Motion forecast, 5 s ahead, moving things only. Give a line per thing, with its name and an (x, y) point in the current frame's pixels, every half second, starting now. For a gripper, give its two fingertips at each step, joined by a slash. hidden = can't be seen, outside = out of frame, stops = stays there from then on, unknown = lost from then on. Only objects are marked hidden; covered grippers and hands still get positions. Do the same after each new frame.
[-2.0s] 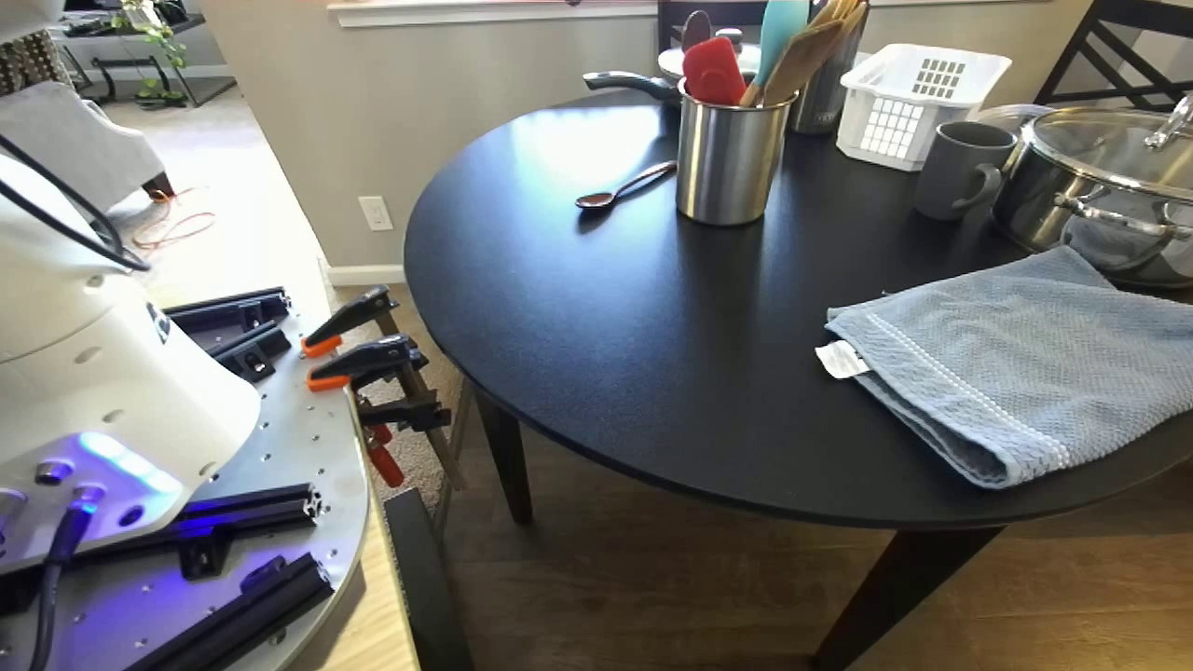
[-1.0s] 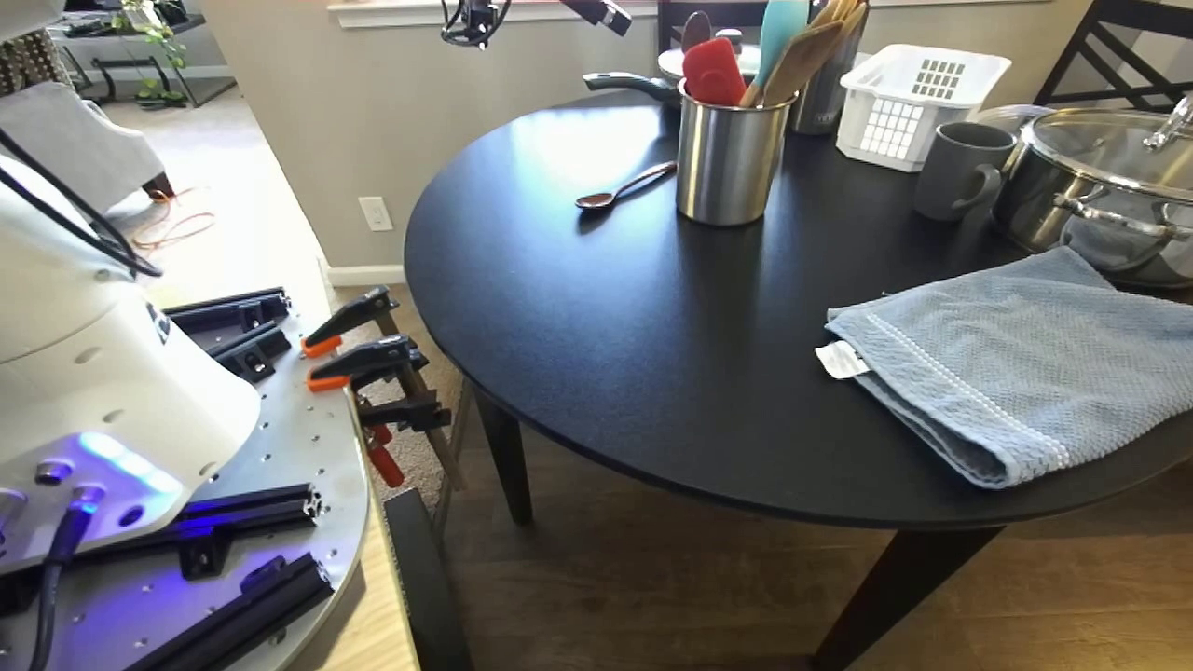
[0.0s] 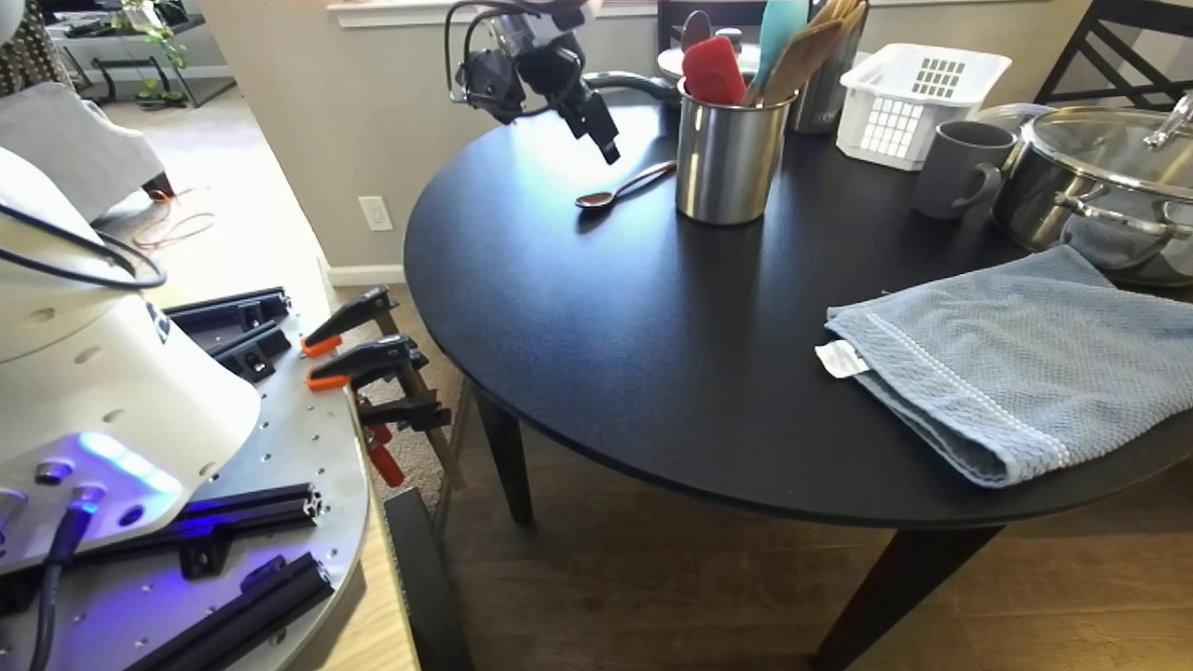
gripper: (613, 161)/(583, 138) (595, 230)/(559, 210) (603, 195)/(565, 175) (584, 175)/(555, 146) (630, 159)/(597, 135) (636, 164)/(601, 143) (632, 180)/(597, 162) (626, 183)/(605, 172) (628, 184)/(617, 178) (634, 193)/(607, 178) (632, 196)/(614, 186)

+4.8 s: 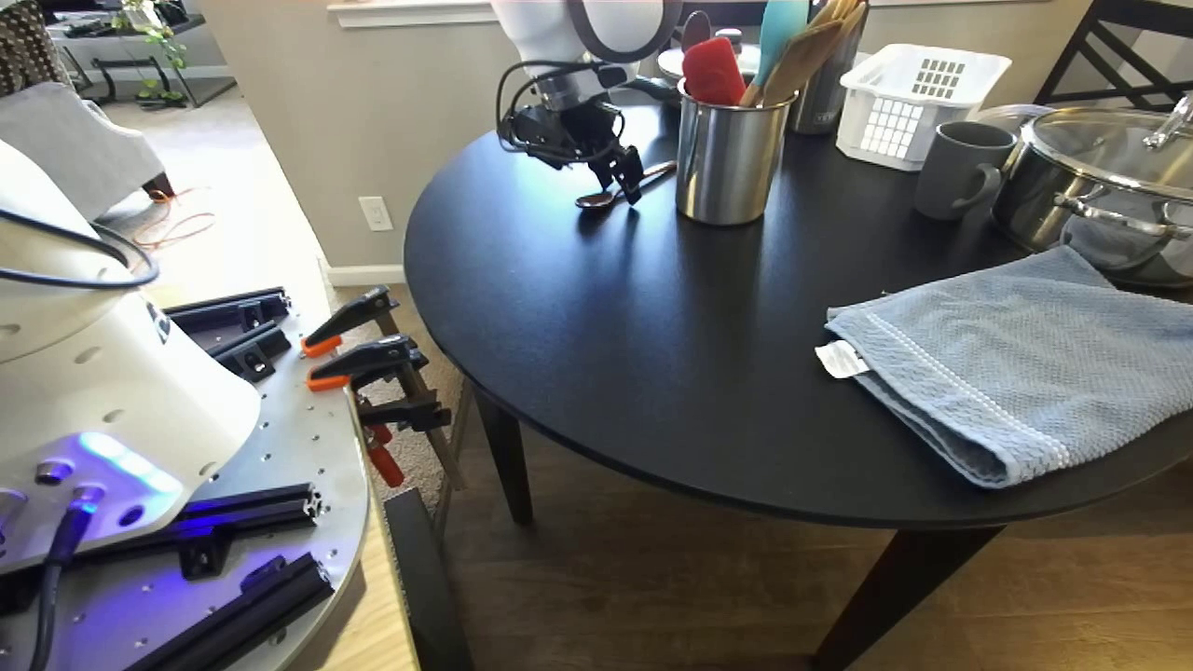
brown wooden spoon: (621, 186) (617, 186) (605, 147) (592, 105) (587, 47) (537, 2) hidden hidden hidden hidden hidden
gripper: (634, 200)/(609, 186) (621, 191)/(613, 187) (592, 187)/(587, 184) (588, 118)/(585, 114) (585, 54)/(582, 48) outside outside outside outside outside outside

